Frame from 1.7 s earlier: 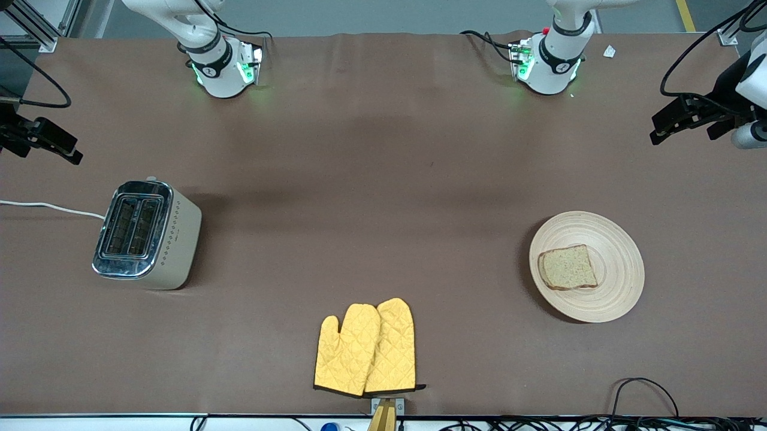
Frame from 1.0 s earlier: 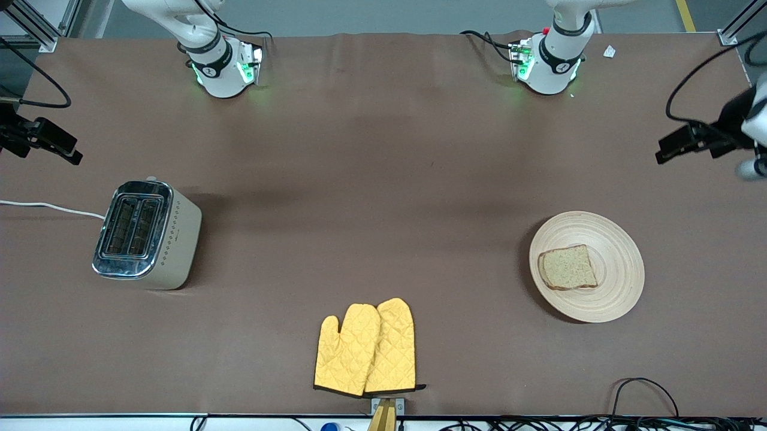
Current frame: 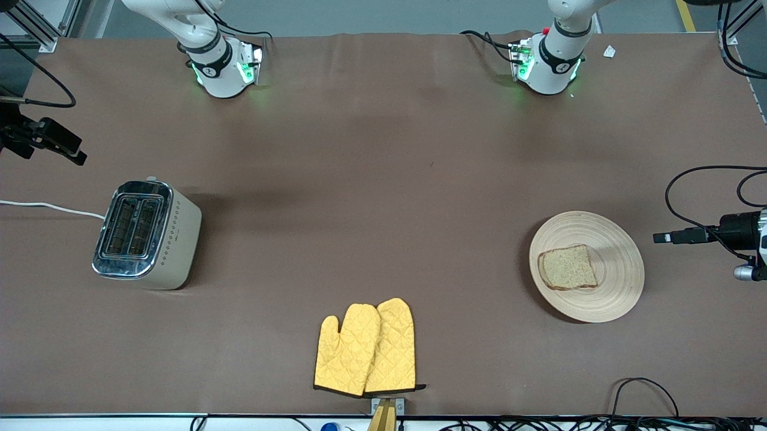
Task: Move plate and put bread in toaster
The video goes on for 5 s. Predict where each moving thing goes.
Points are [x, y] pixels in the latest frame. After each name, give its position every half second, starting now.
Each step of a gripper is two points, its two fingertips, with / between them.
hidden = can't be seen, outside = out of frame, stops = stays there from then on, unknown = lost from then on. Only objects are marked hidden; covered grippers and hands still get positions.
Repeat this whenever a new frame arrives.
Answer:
round wooden plate: [586, 267] [586, 267] [586, 267] [586, 267] [578, 268] [566, 269] [492, 263] [413, 255] [330, 239] [300, 229] [297, 227]
slice of bread: [567, 267] [567, 267] [567, 267] [567, 267] [558, 268] [545, 270] [471, 261] [393, 253] [312, 238] [283, 228] [280, 227]
robot's left gripper: [655, 239]/[672, 237] [652, 241]/[660, 243] [637, 247]/[641, 248] [634, 251]/[636, 251] [627, 252]/[628, 252] [611, 256]/[612, 257] [537, 256]/[538, 257] [458, 251]/[460, 252] [365, 226]/[367, 227] [342, 219]/[344, 220] [339, 228]/[350, 231]
robot's right gripper: [34, 155]/[82, 161] [34, 156]/[83, 162] [34, 156]/[82, 162] [33, 158]/[81, 164] [32, 159]/[81, 165] [33, 160]/[82, 166] [33, 161]/[82, 166] [33, 161]/[82, 167] [33, 162]/[82, 167] [34, 162]/[83, 167] [50, 162]/[98, 167]

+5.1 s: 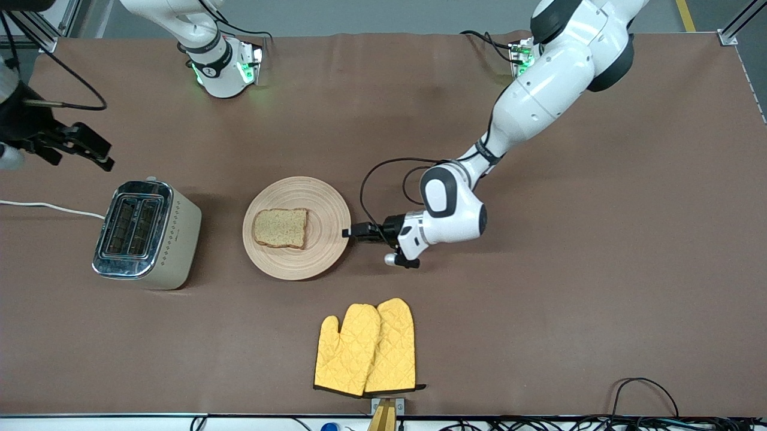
robot's left gripper: [342, 234]/[356, 237] [394, 277]/[412, 275] [477, 295]/[501, 292] [595, 249]/[633, 250] [648, 173]/[698, 171] [660, 134]/[711, 131] [644, 146]/[694, 144] [636, 145]/[687, 144] stops
robot's right gripper: [62, 162]/[110, 168] [163, 222]/[204, 223] [214, 249]/[250, 248] [229, 248]/[262, 248] [250, 238]/[282, 236] [245, 234]/[277, 231] [247, 234]/[272, 231] [241, 236]/[258, 233] [243, 235]/[257, 233] [246, 235]/[256, 233] [250, 234]/[253, 234]

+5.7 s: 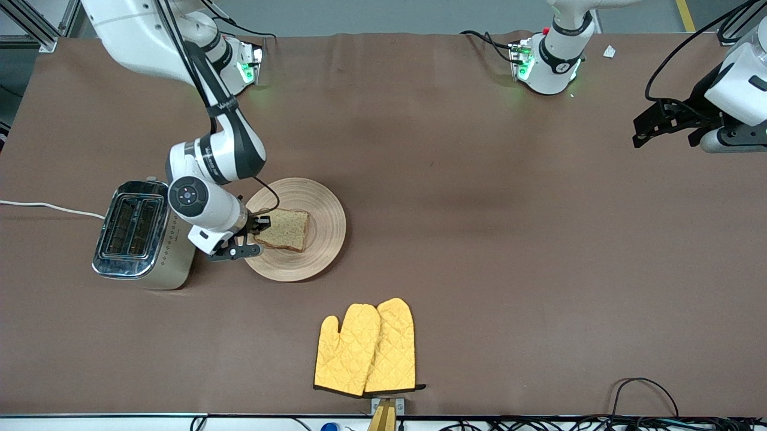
slice of bread: [283, 230] [219, 226] [154, 222] [107, 216] [111, 205] [117, 197] [125, 204] [126, 210] [124, 214] [125, 216] [128, 219]
robot's right gripper: [255, 231]/[256, 231] [212, 217]/[213, 217] [124, 203]/[125, 203] [55, 208]/[56, 208] [82, 203]/[84, 203] [99, 206]/[100, 206] [105, 214]/[106, 214] [106, 221]/[107, 221] [101, 225]/[102, 225] stops

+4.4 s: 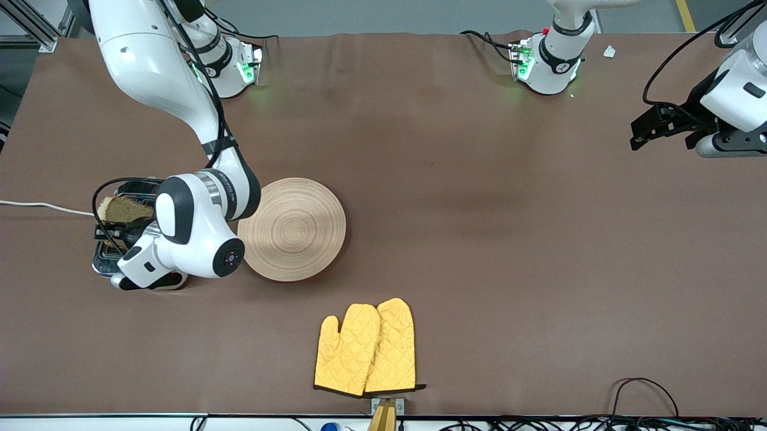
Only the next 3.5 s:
slice of bread: [125, 215] [127, 218] [133, 225] [136, 230] stops
robot's right gripper: [102, 225]/[103, 225] [104, 226]/[106, 226] [102, 228]/[110, 228] [93, 228]/[133, 230] [72, 211]/[124, 222] [36, 188]/[90, 205] [21, 179]/[70, 193] [30, 172]/[77, 185]

